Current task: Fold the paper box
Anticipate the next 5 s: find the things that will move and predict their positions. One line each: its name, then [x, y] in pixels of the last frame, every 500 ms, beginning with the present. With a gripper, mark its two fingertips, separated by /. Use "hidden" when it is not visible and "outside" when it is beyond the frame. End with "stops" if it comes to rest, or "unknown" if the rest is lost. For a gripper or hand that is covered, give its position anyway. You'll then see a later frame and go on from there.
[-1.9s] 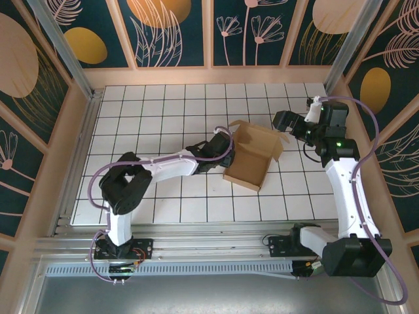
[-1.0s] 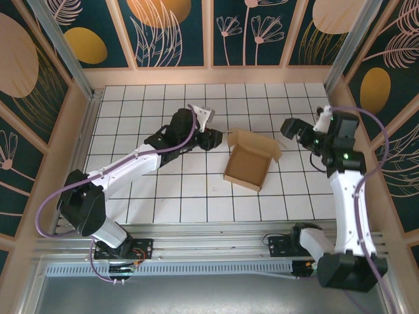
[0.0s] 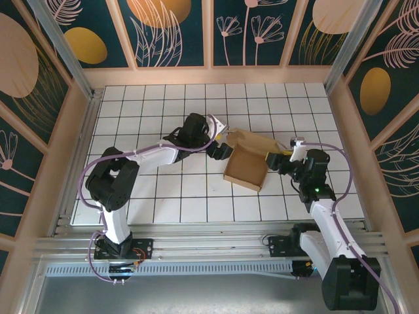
brown cardboard box: [252, 158] [252, 158] [252, 157] [255, 158] [251, 158] [247, 162] [247, 162] [246, 163] [243, 166] stops
robot's left gripper: [221, 137]/[232, 149] [231, 133]/[238, 141] [232, 138]/[236, 140] [238, 143]/[240, 143] [234, 140]/[237, 142] [227, 152]/[230, 153] [228, 157]/[229, 157] [229, 157]/[230, 157] [225, 162]/[226, 162] [223, 163]/[225, 163] [219, 161]/[224, 163]
robot's right gripper: [268, 153]/[279, 152] [275, 152]/[285, 153] [277, 154]/[283, 155] [275, 156]/[278, 157] [270, 153]/[272, 154] [267, 159]/[269, 160] [266, 161]/[268, 161] [266, 161]/[267, 162] [262, 162]/[264, 163] stops

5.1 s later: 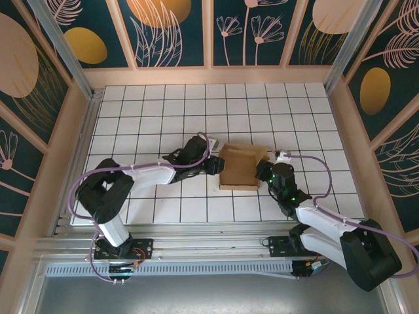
robot's left gripper: [216, 161]/[223, 163] [202, 165]/[210, 168] [205, 155]/[212, 155] [203, 154]/[211, 155] [207, 157]/[219, 161] [214, 151]/[221, 153] [218, 151]/[221, 152] [220, 152]/[222, 153] [215, 166]/[217, 166] [204, 162]/[214, 165] [199, 153]/[211, 159]
robot's right gripper: [261, 161]/[263, 162] [261, 166]/[264, 167] [261, 168]/[265, 169] [269, 155]/[282, 158] [262, 156]/[270, 157] [263, 150]/[269, 151] [260, 149]/[263, 149] [261, 154]/[262, 154] [257, 161]/[258, 161] [257, 158]/[258, 158] [256, 156]/[257, 156]

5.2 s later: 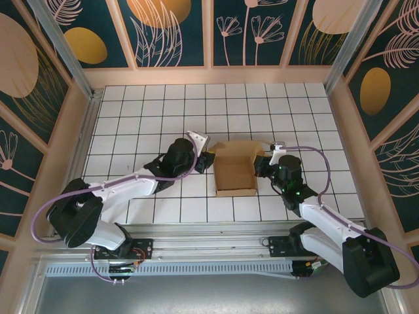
brown cardboard box: [236, 167] [235, 164] [233, 167] [233, 171] [233, 173] [233, 176] [228, 183] [222, 180] stops
robot's left gripper: [205, 148]/[213, 153] [214, 151]/[214, 151] [212, 155]/[212, 155] [214, 155]/[214, 155] [214, 161]/[214, 161] [213, 163]/[213, 163] [210, 173]/[210, 173] [201, 164]/[201, 164] [202, 162]/[202, 162] [203, 164]/[203, 164] [205, 163]/[205, 163]
robot's right gripper: [256, 156]/[257, 156] [253, 155]/[253, 155] [251, 159]/[251, 159] [251, 163]/[251, 163] [251, 166]/[251, 166] [250, 168]/[251, 168] [244, 176]/[255, 176] [248, 171]/[260, 168] [246, 169]/[260, 165] [246, 177]/[254, 175] [258, 175]/[263, 176]

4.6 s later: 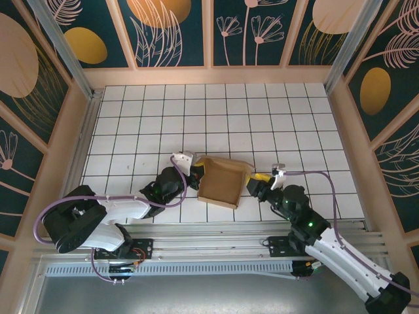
brown cardboard box: [223, 181] [225, 180] [226, 179] [227, 180] [228, 181] [227, 183] [230, 183] [226, 190] stops
robot's left gripper: [203, 164]/[203, 164] [205, 163]/[205, 163] [206, 164]/[206, 164] [208, 164]/[208, 164] [209, 165]/[209, 165] [207, 168]/[207, 168] [210, 170]/[210, 170] [203, 187]/[206, 188] [197, 187]/[202, 190] [168, 179]/[182, 180] [183, 173]/[203, 172]
robot's right gripper: [247, 177]/[255, 175] [260, 175]/[265, 176] [254, 172]/[256, 173] [247, 173]/[249, 174] [251, 175]/[253, 175] [256, 178]/[259, 180] [260, 143]/[265, 145] [233, 167]/[238, 167] [234, 172]/[238, 172] [224, 181]/[229, 180] [224, 186]/[230, 185]

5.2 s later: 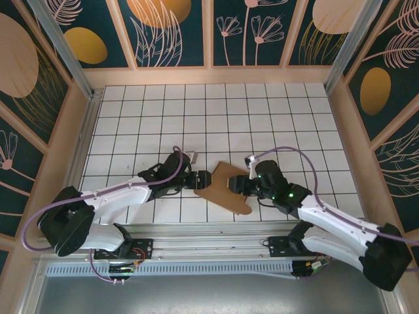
brown cardboard box: [227, 188] [230, 190] [230, 189] [231, 184] [230, 180] [230, 178] [229, 177] [228, 175] [229, 173] [234, 170] [234, 167]
robot's left gripper: [195, 178]/[210, 178] [212, 181]/[215, 181] [208, 184]/[217, 185] [212, 184]/[217, 184] [201, 165]/[216, 166] [198, 164]/[216, 162] [201, 167]/[218, 166] [198, 166]/[216, 165] [201, 172]/[218, 167] [216, 165]/[230, 161] [225, 166]/[231, 164]
robot's right gripper: [229, 181]/[237, 180] [246, 185]/[256, 191] [247, 188]/[255, 193] [244, 181]/[250, 183] [242, 171]/[253, 174] [244, 169]/[250, 171] [248, 166]/[258, 171] [245, 169]/[248, 171] [247, 166]/[250, 168] [255, 168]/[257, 170] [252, 170]/[257, 173]

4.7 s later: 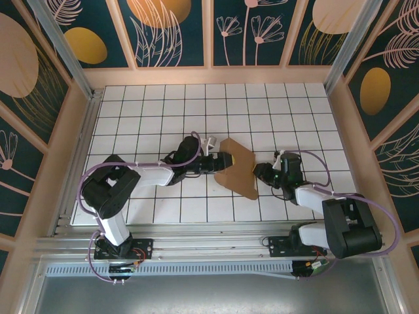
brown cardboard box: [236, 168] [232, 167] [220, 157] [214, 155] [213, 151] [216, 154] [216, 156] [212, 158] stops
robot's left gripper: [223, 165]/[234, 161] [223, 165]/[229, 162] [210, 160]/[216, 153] [205, 158]/[209, 151] [198, 153]/[206, 139] [155, 126]/[174, 121] [160, 152]/[180, 149] [166, 158]/[184, 155] [166, 159]/[184, 154] [170, 163]/[180, 158] [171, 145]/[185, 144]
robot's right gripper: [254, 169]/[257, 171] [253, 165]/[262, 169] [223, 183]/[235, 160] [221, 176]/[229, 159] [223, 166]/[225, 159] [225, 164]/[226, 155] [224, 163]/[225, 153] [219, 161]/[220, 144] [216, 159]/[216, 141] [215, 156]/[215, 144] [215, 156]/[215, 145]

